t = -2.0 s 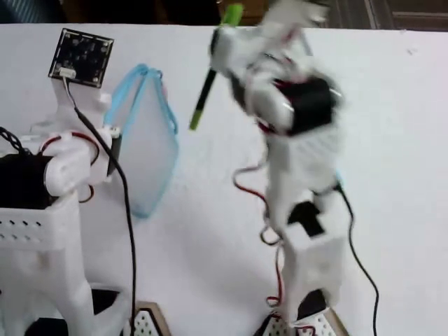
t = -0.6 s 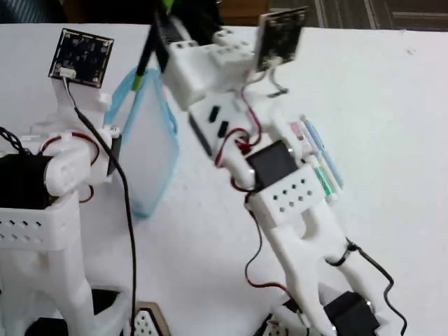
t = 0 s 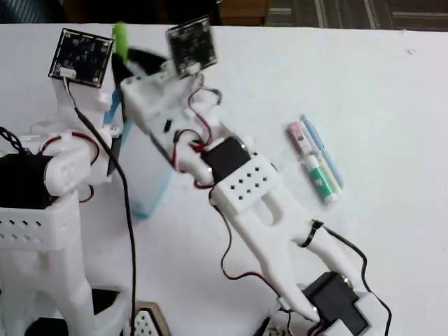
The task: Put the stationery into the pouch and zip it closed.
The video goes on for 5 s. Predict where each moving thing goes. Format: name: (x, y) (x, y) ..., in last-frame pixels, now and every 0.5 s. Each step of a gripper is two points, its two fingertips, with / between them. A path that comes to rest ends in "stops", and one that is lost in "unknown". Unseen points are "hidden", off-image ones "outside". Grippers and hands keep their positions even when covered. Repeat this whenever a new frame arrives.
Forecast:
green and black marker: (124, 81) (147, 154) (152, 171) stops
pink eraser: (300, 139) (300, 139) hidden hidden hidden hidden (232, 34) (177, 57) (138, 71) (133, 67) (137, 75)
light blue pen: (322, 152) (322, 152) (321, 153) (320, 153) (319, 154) (295, 153) hidden (285, 152) stops
lavender and cream pen: (320, 157) (320, 157) (318, 158) (316, 160) (314, 161) (302, 167) hidden (297, 170) stops
green and white glue stick: (321, 179) (321, 179) (317, 180) (311, 181) (305, 182) hidden hidden (298, 188) stops
right gripper: (115, 54)/(130, 50) (142, 40)/(187, 33) (188, 65)/(231, 58) (239, 103)/(270, 96) (290, 140)/(308, 134) (279, 107)/(295, 102) (239, 56)/(260, 54) (161, 53)/(185, 54) (122, 64)/(146, 67) (118, 59)/(142, 62) (122, 70)/(145, 65)

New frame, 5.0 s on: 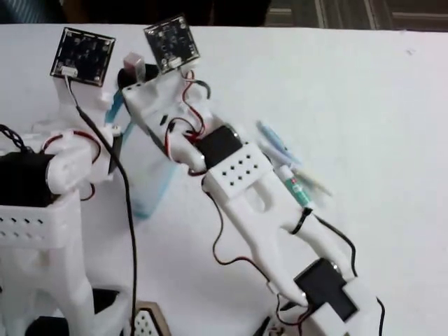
light blue pen: (285, 152) (285, 152) (285, 152) (287, 152) (290, 153) (288, 139) (267, 54) (199, 40) (149, 30) hidden hidden
lavender and cream pen: (297, 170) (297, 170) (297, 170) (295, 169) (291, 166) (282, 153) (259, 110) hidden hidden hidden hidden
green and white glue stick: (296, 188) (296, 188) (295, 188) (293, 188) (293, 188) (272, 194) (270, 196) hidden hidden hidden hidden
right gripper: (122, 70)/(145, 65) (121, 76)/(148, 64) (216, 101)/(248, 92) (276, 127)/(304, 120) (272, 142)/(291, 134) (274, 122)/(283, 119) (264, 58)/(274, 56) (197, 23)/(208, 21) (145, 12)/(160, 11) (136, 32)/(156, 31) (127, 52)/(153, 52)

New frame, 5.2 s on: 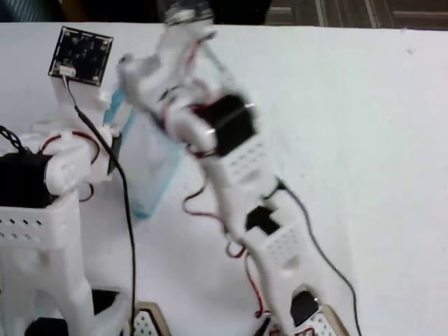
lavender and cream pen: hidden (242, 106) (242, 106) (242, 106) hidden hidden hidden hidden (203, 55) (147, 15) (143, 46)
right gripper: (124, 60)/(151, 60) (234, 85)/(259, 79) (234, 116)/(254, 109) (235, 117)/(252, 111) (227, 124)/(245, 118) (219, 132)/(239, 124) (204, 138)/(218, 131) (202, 116)/(213, 111) (197, 52)/(209, 49) (146, 0)/(158, 0) (136, 28)/(150, 27)

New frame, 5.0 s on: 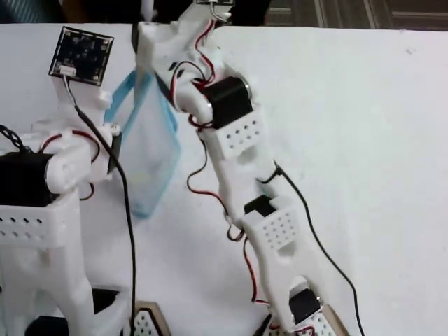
lavender and cream pen: (143, 46) (142, 105) (142, 128) (142, 129) (142, 129) (142, 129) (142, 129) (142, 129) (142, 129) (142, 150) (142, 158)
green and white glue stick: (271, 193) (271, 193) (271, 193) (270, 194) (268, 196) (267, 194) (211, 74) (131, 67) (133, 92) hidden hidden
right gripper: (136, 28)/(150, 27) (137, 34)/(167, 37) (216, 50)/(248, 51) (262, 98)/(289, 95) (253, 162)/(274, 157) (251, 174)/(269, 170) (205, 48)/(230, 49) (119, 39)/(146, 38) (115, 74)/(140, 64) (170, 42)/(214, 33) (196, 87)/(242, 68)

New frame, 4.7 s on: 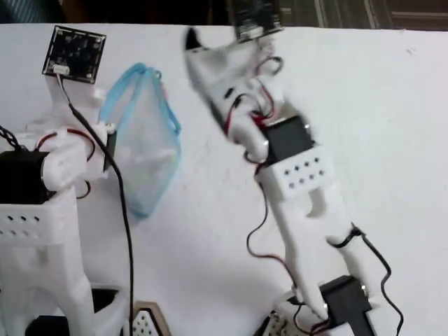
mesh pouch with blue trim: (141, 138) (141, 138) (141, 138) (138, 138) (133, 139) (135, 136) (122, 144) (99, 162) (56, 168) (46, 170) (46, 170)
green and black marker: (152, 171) (152, 171) (152, 171) (149, 171) (144, 170) (143, 168) (126, 176) (98, 194) (59, 181) stops
lavender and cream pen: (142, 158) (142, 158) (142, 158) (140, 158) (136, 158) (140, 155) (123, 166) (92, 188) (58, 177) (63, 178) (63, 178)
left gripper: (107, 129)/(102, 126) (107, 129)/(102, 126) (107, 129)/(102, 126) (106, 128)/(101, 126) (105, 128)/(100, 125) (108, 123)/(103, 121) (110, 112)/(105, 109) (112, 100)/(106, 97) (102, 129)/(96, 126) (35, 142)/(5, 135) (25, 178)/(0, 171)
right gripper: (191, 29)/(243, 21) (199, 125)/(241, 99) (184, 129)/(226, 105) (168, 126)/(210, 102) (150, 120)/(191, 94) (173, 102)/(204, 86) (228, 92)/(252, 89) (297, 91)/(322, 97) (218, 125)/(244, 123) (183, 134)/(207, 130) (127, 142)/(147, 132)

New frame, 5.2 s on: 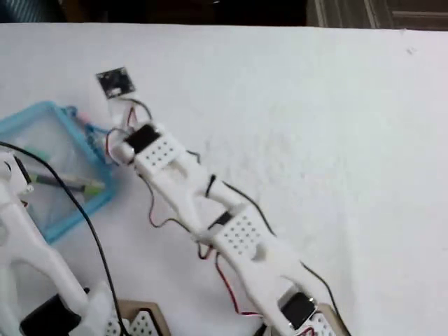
mesh pouch with blue trim: (46, 170) (46, 170) (46, 170) (64, 165) (87, 168) (97, 170) (98, 169) (98, 169) (98, 169) (115, 154) (137, 134)
green and black marker: (60, 181) (60, 181) (60, 181) (56, 181) (65, 178) (72, 176) (73, 175) (73, 175) (73, 175) (95, 181) (123, 189)
pink eraser: (75, 198) (75, 198) (75, 198) hidden hidden (56, 192) (56, 192) (56, 192) (56, 192) hidden hidden
light blue pen: (61, 191) (61, 191) (61, 191) hidden (72, 178) (72, 178) (72, 178) (72, 178) (72, 178) (96, 169) (127, 159)
lavender and cream pen: (63, 178) (63, 178) (63, 178) hidden hidden (79, 178) (79, 178) (79, 178) (79, 178) hidden hidden
green and white glue stick: (39, 151) (45, 147) (48, 141) hidden hidden (131, 155) (131, 155) (131, 155) (131, 155) (131, 144) (131, 129)
left gripper: (25, 181)/(0, 174) (25, 181)/(0, 174) (31, 175)/(3, 168) (74, 156)/(46, 152) (125, 157)/(99, 143) (156, 175)/(133, 151) (159, 179)/(142, 159) (158, 177)/(145, 161) (156, 176)/(141, 161) (139, 175)/(122, 161) (119, 175)/(99, 162)
right gripper: (111, 148)/(129, 136) (109, 152)/(120, 144) (126, 150)/(134, 144) (203, 127)/(211, 124) (252, 139)/(261, 137) (267, 156)/(276, 154) (267, 153)/(275, 151) (251, 157)/(259, 154) (256, 145)/(264, 143) (242, 85)/(252, 84) (222, 14)/(234, 14)

